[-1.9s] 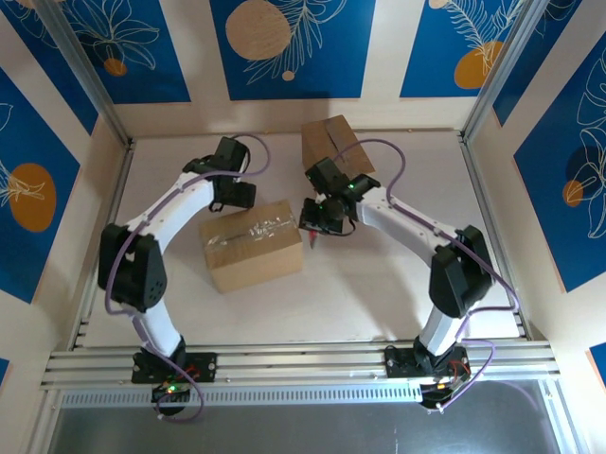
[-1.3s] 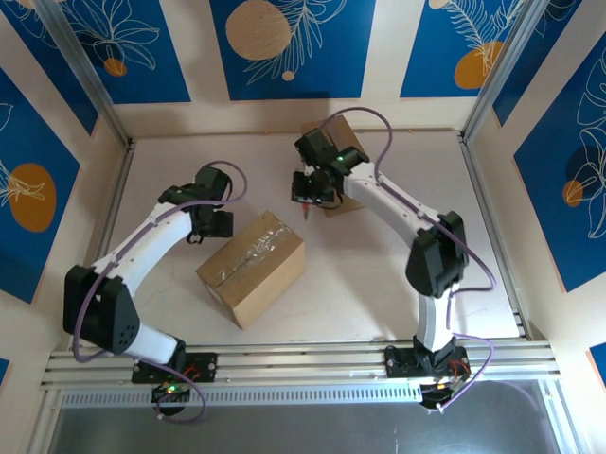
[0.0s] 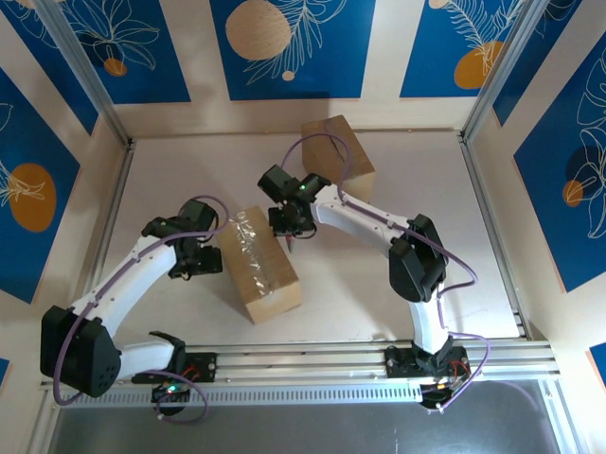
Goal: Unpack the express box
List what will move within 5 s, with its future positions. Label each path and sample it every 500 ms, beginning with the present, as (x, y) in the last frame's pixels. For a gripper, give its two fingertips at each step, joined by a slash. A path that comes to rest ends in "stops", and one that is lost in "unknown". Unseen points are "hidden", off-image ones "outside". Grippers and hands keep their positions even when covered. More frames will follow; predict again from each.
cardboard box with clear tape: (259, 264) (275, 252) (278, 252) (279, 252) (278, 257) (279, 261) (279, 261) (279, 257) (279, 252) (280, 246) (281, 243)
pink utility knife: (287, 228) (285, 201) (311, 191) (349, 237) (344, 260) (331, 239) (346, 242) (352, 248) (346, 250) (341, 253) (342, 247)
robot's left gripper: (189, 270)/(214, 268) (209, 271)/(234, 266) (213, 256)/(239, 252) (207, 212)/(238, 211) (228, 217)/(255, 215) (235, 223)/(260, 220) (233, 222)/(260, 219) (225, 213)/(255, 210) (228, 214)/(257, 211) (231, 215)/(257, 209) (239, 224)/(268, 218)
robot's right gripper: (281, 231)/(286, 231) (277, 206)/(281, 205) (285, 185)/(290, 184) (350, 239)/(356, 238) (338, 262)/(344, 262) (323, 238)/(328, 238) (332, 236)/(337, 236) (351, 286)/(356, 286) (325, 290)/(330, 290) (331, 262)/(337, 262) (338, 250)/(344, 251)

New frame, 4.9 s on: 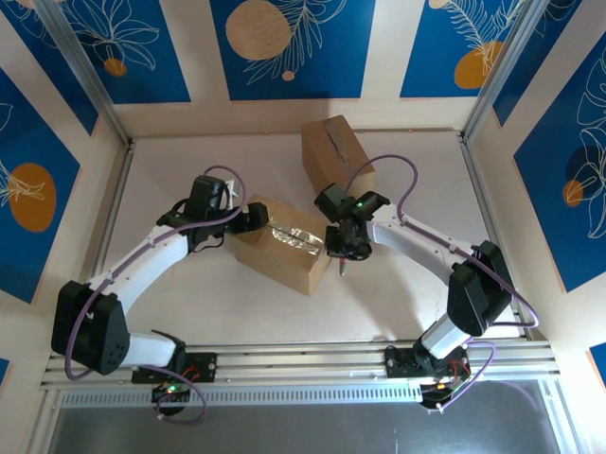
pink utility knife: (343, 249) (341, 242) (346, 246) (344, 252) (343, 259) (342, 265) (341, 262) (341, 260) (340, 260) (339, 261) (336, 266)
robot's left gripper: (237, 223)/(266, 217) (237, 211)/(267, 210) (230, 201)/(261, 202) (235, 204)/(263, 205) stops
robot's right gripper: (338, 253)/(343, 254) (334, 245)/(339, 246) (339, 250)/(344, 250) (344, 253)/(349, 254) (344, 253)/(349, 254) (333, 266)/(336, 268) (332, 263)/(335, 265) (331, 262)/(335, 264) (330, 261)/(334, 264) (329, 264)/(332, 266) (324, 268)/(328, 270)

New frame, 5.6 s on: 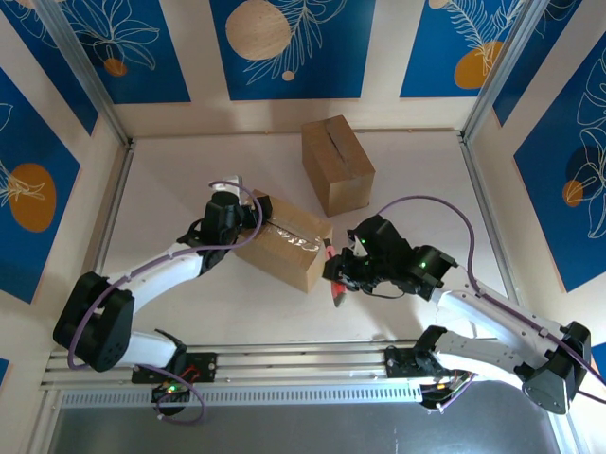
pink utility knife: (333, 271) (337, 266) (338, 258) (338, 259) (338, 264) (340, 262) (341, 259) (341, 260) (339, 265) (335, 273) (333, 278)
robot's right gripper: (323, 275)/(327, 277) (328, 271)/(332, 273) (328, 260)/(332, 262) (328, 260)/(332, 262) (326, 269)/(329, 271) (333, 260)/(336, 263) (331, 261)/(335, 263) (331, 261)/(335, 263) (327, 269)/(331, 272) (323, 279)/(326, 281) (320, 287)/(323, 289)

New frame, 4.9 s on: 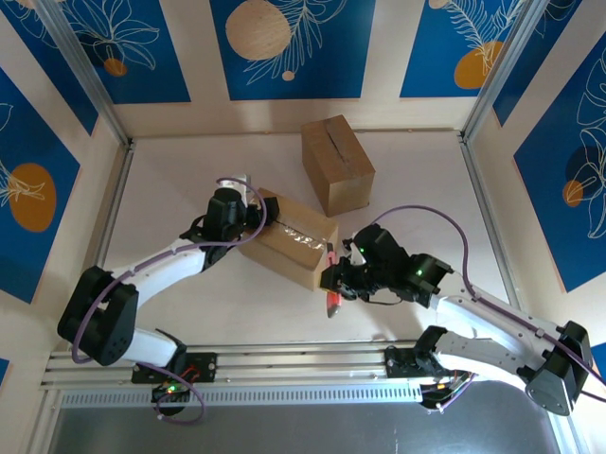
pink utility knife: (332, 279) (336, 274) (340, 269) (344, 264) (344, 272) (346, 266) (348, 262) (347, 262) (346, 262) (342, 269) (338, 278)
robot's right gripper: (319, 286)/(323, 288) (321, 290)/(324, 292) (330, 270)/(333, 273) (330, 268)/(333, 271) (331, 278)/(334, 281) (334, 271)/(336, 273) (334, 265)/(337, 268) (336, 266)/(338, 269) (332, 267)/(335, 270) (328, 273)/(331, 276) (323, 283)/(326, 286)

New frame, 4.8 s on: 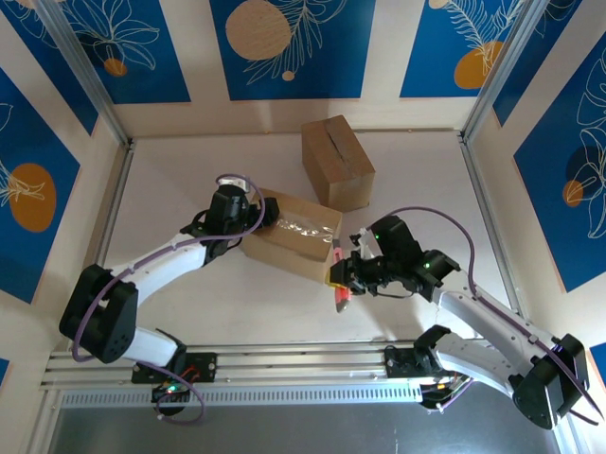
pink utility knife: (340, 274) (336, 283) (352, 261) (367, 239) (371, 234) (368, 242) (365, 250) stops
robot's left gripper: (248, 215)/(274, 211) (248, 215)/(274, 211) (248, 214)/(275, 211) (233, 205)/(267, 204) (209, 227)/(245, 226) (204, 232)/(241, 231) (205, 236)/(241, 235) (216, 266)/(237, 263) (244, 258)/(253, 255) (234, 242)/(242, 238) (206, 238)/(234, 228)
robot's right gripper: (326, 281)/(329, 284) (321, 290)/(325, 292) (342, 281)/(345, 283) (359, 233)/(363, 235) (361, 257)/(365, 260) (360, 256)/(364, 259) (358, 254)/(364, 262) (353, 244)/(377, 265) (324, 197)/(352, 205) (297, 224)/(323, 228) (294, 233)/(322, 237)

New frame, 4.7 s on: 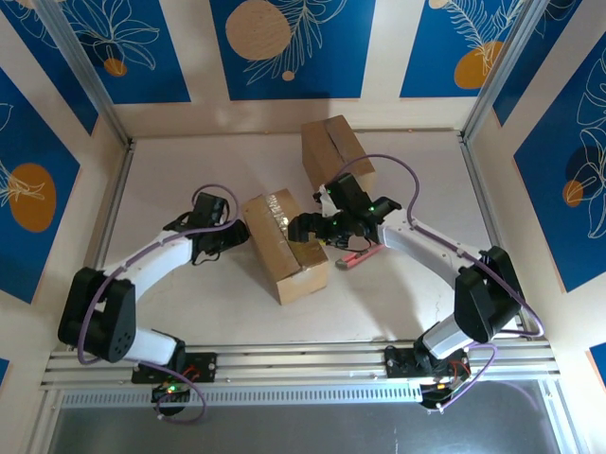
cardboard box with clear tape: (285, 246) (286, 246) (287, 247) (288, 247) (292, 245) (299, 242) (302, 240) (308, 238) (312, 233) stops
robot's left gripper: (224, 242)/(242, 234) (215, 220)/(246, 211) (250, 215)/(287, 217) (241, 223)/(267, 224) (244, 233)/(266, 229) (251, 232)/(271, 227) (255, 231)/(274, 226) (256, 232)/(276, 227) (261, 229)/(280, 224) (260, 230)/(279, 226) (248, 226)/(277, 222)
robot's right gripper: (292, 236)/(319, 240) (296, 234)/(325, 238) (324, 226)/(354, 230) (336, 228)/(365, 232) (320, 231)/(351, 229) (301, 225)/(333, 211) (298, 231)/(329, 213) (309, 219)/(334, 202) (320, 204)/(336, 193) (336, 192)/(345, 186) (338, 193)/(338, 193)

